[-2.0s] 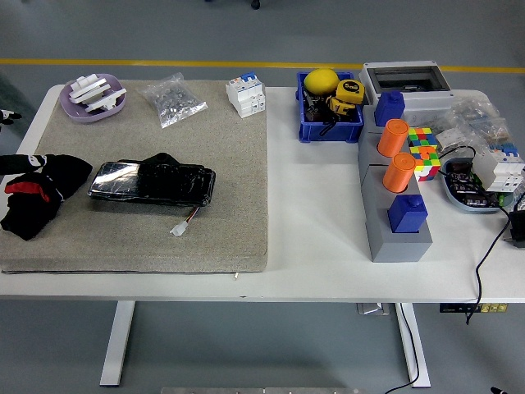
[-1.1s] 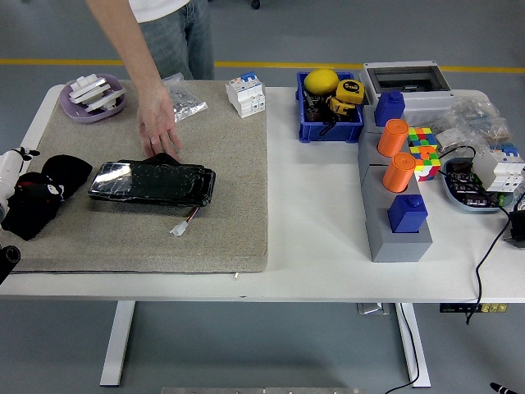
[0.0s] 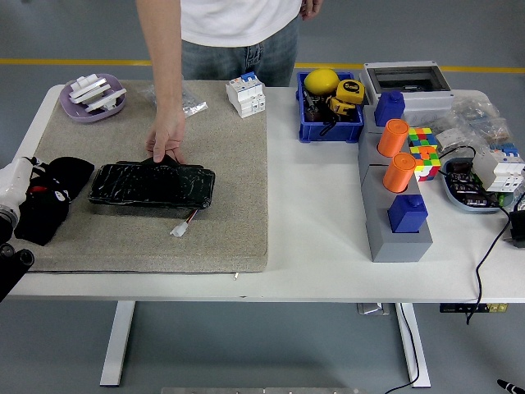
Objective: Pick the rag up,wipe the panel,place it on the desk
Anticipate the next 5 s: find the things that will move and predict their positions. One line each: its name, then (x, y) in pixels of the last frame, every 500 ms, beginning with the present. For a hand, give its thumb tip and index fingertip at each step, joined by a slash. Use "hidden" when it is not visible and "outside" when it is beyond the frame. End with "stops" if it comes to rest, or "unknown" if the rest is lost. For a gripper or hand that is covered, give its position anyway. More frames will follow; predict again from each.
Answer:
black rag with red trim: (49, 196) (44, 189) (56, 177) (86, 173) (113, 180) (159, 194) (189, 207) (163, 195) (124, 183) (89, 175) (94, 176)
left robot hand: (71, 193)/(52, 172) (57, 184)/(43, 167) (70, 171)/(56, 154) (99, 166)/(84, 150) (124, 172)/(111, 157) (170, 187)/(161, 168) (204, 204)/(197, 181) (174, 190)/(165, 170) (136, 178)/(124, 160) (100, 168)/(86, 153) (107, 170)/(94, 153)

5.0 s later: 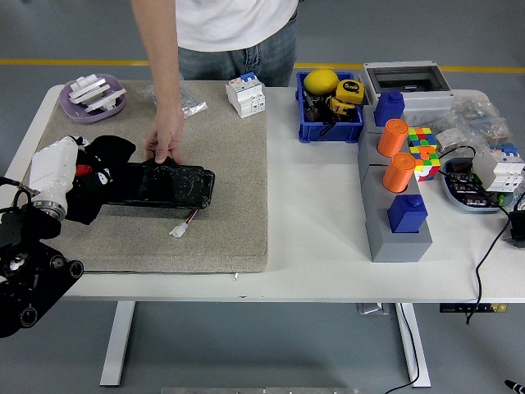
black rag with red trim: (94, 176) (137, 185) (181, 205) (187, 208) (148, 190) (95, 177) (88, 177) (144, 187) (174, 200) (181, 204) (147, 190)
left robot hand: (107, 170)/(94, 153) (148, 181)/(138, 162) (194, 202)/(189, 179) (200, 205)/(195, 182) (159, 185)/(149, 165) (108, 172)/(95, 155) (100, 172)/(86, 154) (155, 182)/(144, 163) (187, 196)/(180, 174) (194, 200)/(188, 178) (160, 185)/(150, 165)

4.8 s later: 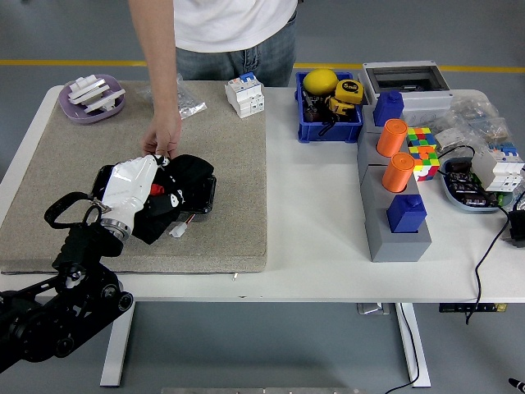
black rag with red trim: (168, 196) (116, 180) (116, 180) (126, 183) (170, 198) (179, 204) (142, 187) (91, 174) (62, 174) (45, 184) (43, 193)
left robot hand: (180, 191)/(172, 171) (129, 175)/(116, 158) (129, 175)/(117, 158) (139, 178)/(127, 160) (182, 194)/(174, 172) (192, 200)/(184, 177) (153, 183)/(143, 164) (102, 168)/(89, 151) (74, 167)/(59, 151) (58, 177)/(41, 161) (58, 188)/(41, 171)

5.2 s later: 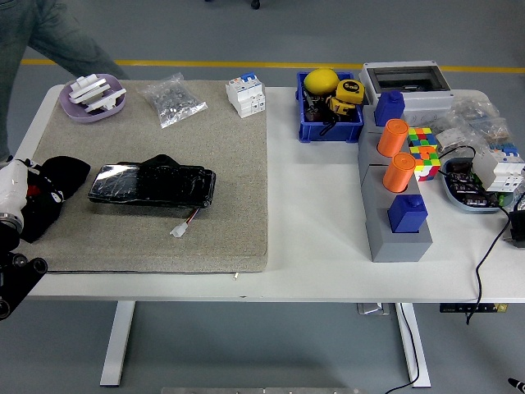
left robot hand: (62, 193)/(45, 175) (77, 185)/(51, 162) (75, 157)/(49, 135) (82, 113)/(56, 98) (65, 84)/(60, 75) (44, 76)/(55, 70) (39, 78)/(55, 73) (36, 80)/(53, 77) (29, 79)/(45, 77) (21, 75)/(36, 72) (18, 75)/(33, 72)
right robot hand: (521, 392)/(508, 381) (521, 392)/(508, 381) (520, 392)/(507, 381) (518, 392)/(505, 383) (514, 392)/(501, 384) (510, 392)/(497, 386) (506, 392)/(493, 386) (504, 392)/(490, 386) (502, 392)/(489, 386) stops

